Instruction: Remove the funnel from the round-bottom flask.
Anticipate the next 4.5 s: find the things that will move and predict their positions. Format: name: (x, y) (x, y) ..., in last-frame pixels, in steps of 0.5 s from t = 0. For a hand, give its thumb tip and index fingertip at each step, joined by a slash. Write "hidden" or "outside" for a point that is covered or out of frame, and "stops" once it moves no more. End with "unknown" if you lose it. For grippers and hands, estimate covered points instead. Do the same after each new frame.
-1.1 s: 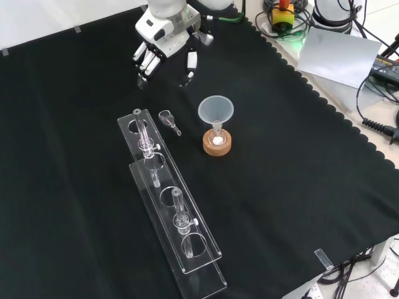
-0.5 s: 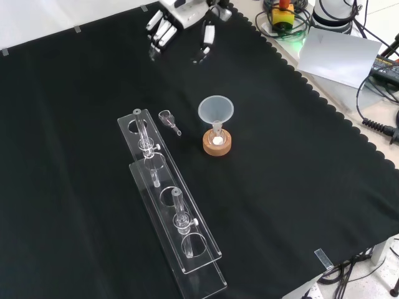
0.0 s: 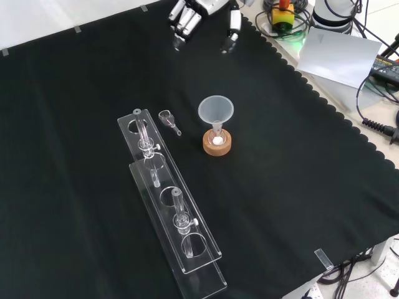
white five-fingered robot hand: (224, 51)/(178, 49) (240, 64)/(189, 67) (245, 78)/(192, 86) (245, 90)/(192, 102) (242, 102)/(190, 116) (240, 110)/(188, 125) (239, 113)/(189, 129) (239, 112)/(191, 129) (240, 110)/(193, 127) (243, 107)/(197, 123)

